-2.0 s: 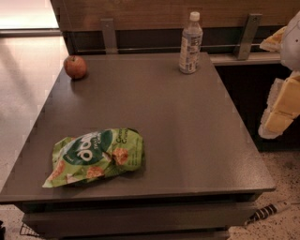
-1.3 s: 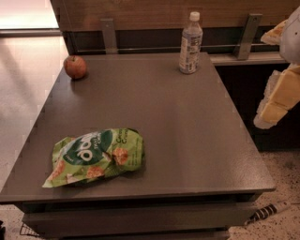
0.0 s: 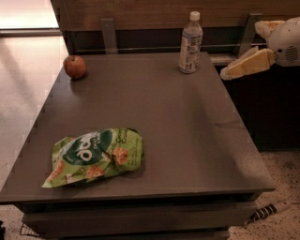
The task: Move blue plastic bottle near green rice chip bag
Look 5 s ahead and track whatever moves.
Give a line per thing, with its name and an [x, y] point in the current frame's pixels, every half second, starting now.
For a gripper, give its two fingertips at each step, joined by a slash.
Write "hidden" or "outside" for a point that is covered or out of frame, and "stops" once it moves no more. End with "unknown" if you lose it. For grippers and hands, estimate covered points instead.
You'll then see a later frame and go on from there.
robot gripper: [224, 75]/[257, 26] [220, 62]/[252, 19] [215, 57]/[249, 19] [210, 49]/[243, 20] [202, 45]/[234, 21] [193, 44]/[224, 22] [185, 43]/[214, 24] [179, 42]/[202, 28] [179, 39]/[193, 30] [180, 38]/[190, 31] [182, 37]/[192, 30]

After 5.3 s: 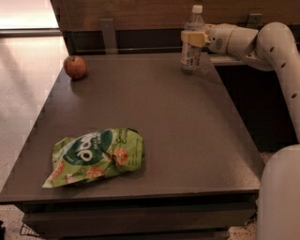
blue plastic bottle: [193, 39] [209, 37] [225, 41] [222, 53] [218, 64] [211, 76] [198, 91] [191, 99] [185, 106] [180, 111] [179, 111]
robot gripper: [183, 36]/[194, 29] [198, 33]/[210, 26] [214, 36]/[226, 28] [208, 48]/[222, 38] [203, 61]/[218, 48] [196, 75]/[212, 59] [183, 91]/[199, 73] [177, 98]/[192, 80] [170, 106]/[186, 88] [166, 111]/[181, 92] [164, 112]/[180, 91]

